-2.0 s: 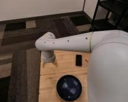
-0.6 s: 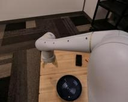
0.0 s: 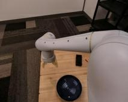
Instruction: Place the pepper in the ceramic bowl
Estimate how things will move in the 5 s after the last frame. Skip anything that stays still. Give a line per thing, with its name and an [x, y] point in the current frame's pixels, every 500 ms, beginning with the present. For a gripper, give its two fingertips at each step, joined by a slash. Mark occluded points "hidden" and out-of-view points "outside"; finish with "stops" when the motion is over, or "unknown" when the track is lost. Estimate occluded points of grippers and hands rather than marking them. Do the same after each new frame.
robot's right gripper: [45, 67]/[57, 66] [45, 67]/[57, 66] [45, 67]/[58, 66] [50, 65]/[63, 65] [63, 63]/[75, 62] [75, 62]/[87, 60] [79, 63]/[89, 57] [82, 64]/[88, 56] [82, 64]/[88, 56] [85, 64]/[90, 55] [85, 65]/[90, 58]

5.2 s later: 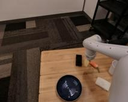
orange pepper with green stem: [93, 64] [93, 64] [93, 64] [91, 62] [88, 60] [76, 61] [70, 63] [63, 68] [60, 76] [64, 82] [66, 84]
robot's right gripper: [86, 66]/[91, 58] [88, 66]/[94, 59] [92, 64]/[93, 63] [93, 63]/[94, 62] [86, 59]/[86, 58] [72, 61]/[72, 60] [69, 63]/[69, 62] [64, 66]/[64, 65] [60, 76]/[60, 75] [65, 82]/[65, 81] [66, 87]/[66, 79]

